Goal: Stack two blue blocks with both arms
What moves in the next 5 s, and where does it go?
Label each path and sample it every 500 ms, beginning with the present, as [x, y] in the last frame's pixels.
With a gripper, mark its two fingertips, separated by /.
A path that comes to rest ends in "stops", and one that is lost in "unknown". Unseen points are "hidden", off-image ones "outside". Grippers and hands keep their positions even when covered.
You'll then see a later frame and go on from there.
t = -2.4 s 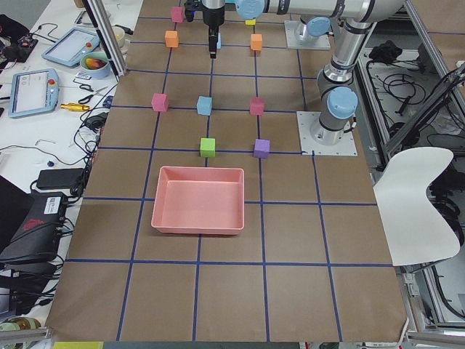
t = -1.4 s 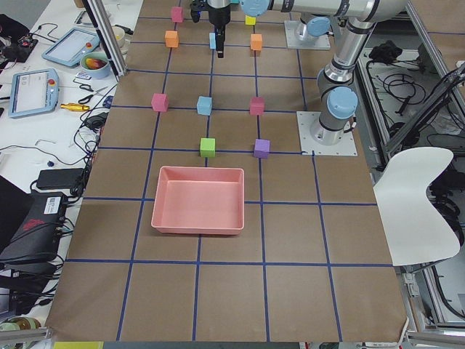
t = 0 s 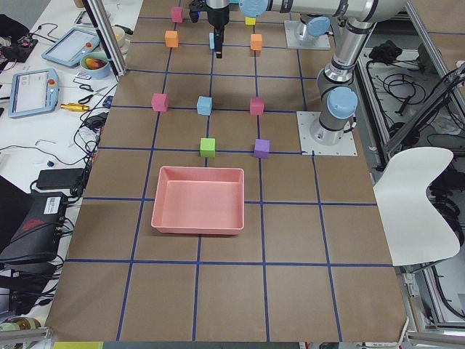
light blue block: [204, 105] [204, 105] [204, 105] [204, 105] [204, 105] [204, 105] [204, 105] [199, 101] [192, 96] [185, 91] [178, 84]
light blue block: [215, 41] [215, 41] hidden hidden hidden hidden [174, 55] [174, 58] [173, 63] [172, 68] [172, 69]
right gripper: [219, 58]/[219, 53] [209, 67]/[209, 61] [202, 81]/[202, 75] [196, 99]/[196, 93] [197, 105]/[197, 98] [199, 107]/[199, 100] [202, 108]/[202, 101] [197, 104]/[198, 97] [190, 99]/[191, 92] [183, 94]/[184, 87] [177, 88]/[178, 80]
left gripper: outside outside outside [211, 33]/[211, 28] [202, 39]/[202, 34] [190, 47]/[190, 41] [177, 55]/[177, 48] [173, 56]/[173, 50] [172, 55]/[172, 49] [171, 54]/[171, 48] outside

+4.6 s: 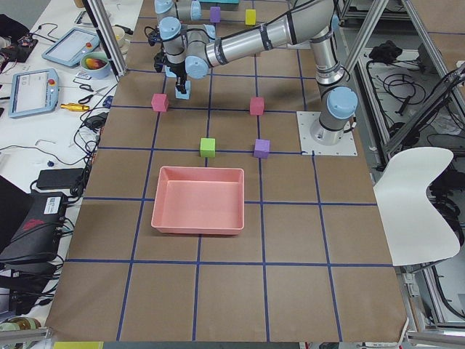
light blue block: [183, 89] [177, 82] [172, 75] [170, 67] [169, 59] stops
right gripper: [182, 93]/[182, 86] [176, 86]/[177, 79] [172, 78]/[172, 71] [170, 70]/[171, 63] [169, 62]/[169, 55] [170, 62]/[171, 55] [170, 61]/[171, 54] [170, 57]/[170, 50] [179, 55]/[179, 49] [193, 55]/[193, 50] [207, 55]/[207, 50]

